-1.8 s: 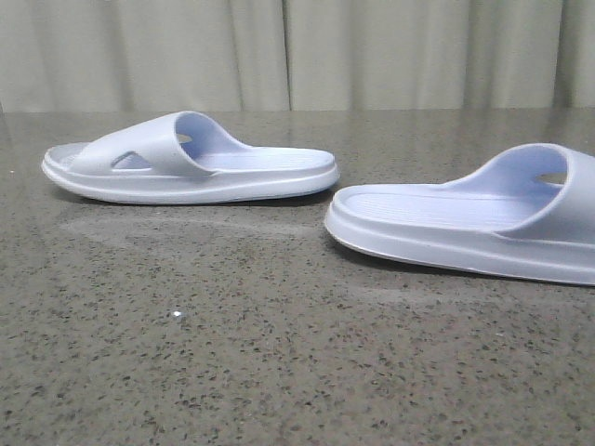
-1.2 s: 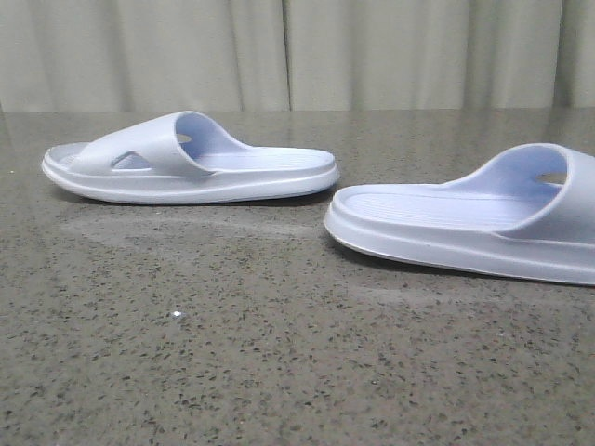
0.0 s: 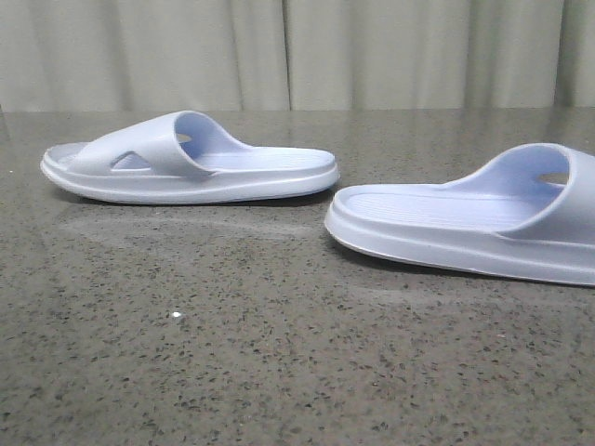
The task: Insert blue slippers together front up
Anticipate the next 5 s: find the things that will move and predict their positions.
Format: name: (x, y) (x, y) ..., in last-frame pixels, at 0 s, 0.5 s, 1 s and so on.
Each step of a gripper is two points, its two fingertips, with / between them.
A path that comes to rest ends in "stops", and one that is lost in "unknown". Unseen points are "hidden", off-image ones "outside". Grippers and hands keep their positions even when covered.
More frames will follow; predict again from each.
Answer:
pale blue slipper: (189, 165) (189, 165) (189, 165) (189, 165) (189, 165) (189, 165) (189, 165) (181, 156) (162, 135) (152, 108) (157, 71)
pale blue slipper: (519, 221) (519, 221) (519, 221) (519, 221) (511, 222) (511, 222) (511, 221) (508, 211) (502, 190) (476, 152) (423, 89)
left gripper: outside outside outside outside outside outside outside (73, 126)/(36, 158) (51, 81)/(21, 108) (37, 54)/(11, 78) outside

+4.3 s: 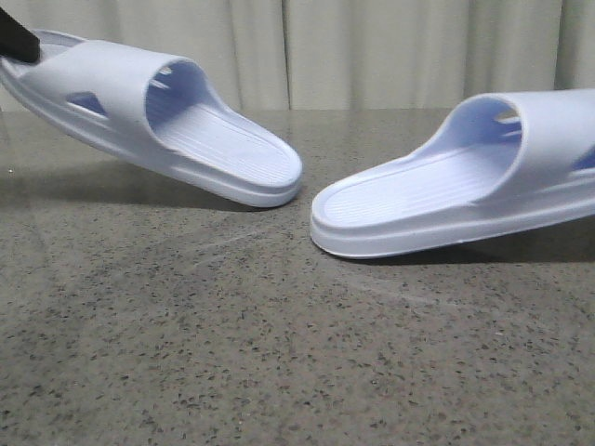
pale blue slipper: (151, 123) (155, 85) (160, 48) (164, 24) (168, 51) (171, 78) (169, 105) (160, 129) (160, 130) (184, 141) (206, 157)
pale blue slipper: (497, 177) (445, 114) (392, 52) (351, 6) (357, 27) (363, 47) (343, 73) (283, 107) (265, 121) (301, 128) (325, 139)
left gripper: (37, 54)/(11, 78) outside outside outside outside outside (43, 62)/(17, 84) (48, 63)/(22, 84) (49, 68)/(23, 89) (68, 79)/(40, 100) (85, 93)/(56, 112)
right gripper: outside outside outside outside outside outside (477, 58)/(504, 70) (394, 107)/(416, 118) (372, 128)/(394, 140) (435, 92)/(449, 119) (495, 56)/(504, 83)

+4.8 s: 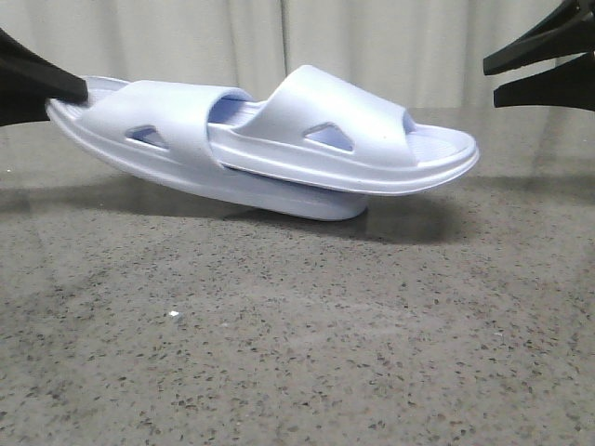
pale blue slipper: (205, 153) (207, 162) (210, 171) (211, 177) stops
pale blue slipper: (326, 140) (322, 137) (318, 135) stops
right gripper: (484, 66)/(495, 98) (510, 41)/(519, 60) (535, 15)/(543, 23) outside outside outside outside outside outside outside outside

